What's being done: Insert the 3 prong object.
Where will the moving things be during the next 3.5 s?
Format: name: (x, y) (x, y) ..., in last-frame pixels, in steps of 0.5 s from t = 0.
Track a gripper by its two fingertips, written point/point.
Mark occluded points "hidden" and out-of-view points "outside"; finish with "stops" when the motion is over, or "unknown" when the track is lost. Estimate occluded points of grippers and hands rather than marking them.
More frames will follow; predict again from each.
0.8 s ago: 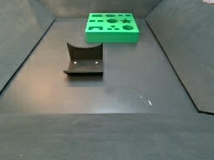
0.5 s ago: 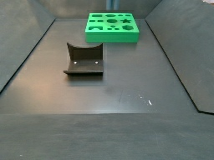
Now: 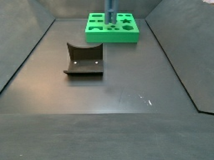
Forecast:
blue three-prong peg: (111, 5) (112, 7) (113, 9) (114, 9) (113, 9) (114, 9) (115, 12) (114, 19)
robot gripper: outside outside (105, 0)/(123, 1) (106, 0)/(125, 1) (104, 0)/(123, 0) (106, 0)/(124, 1) (106, 3)/(125, 4) (105, 11)/(124, 12)

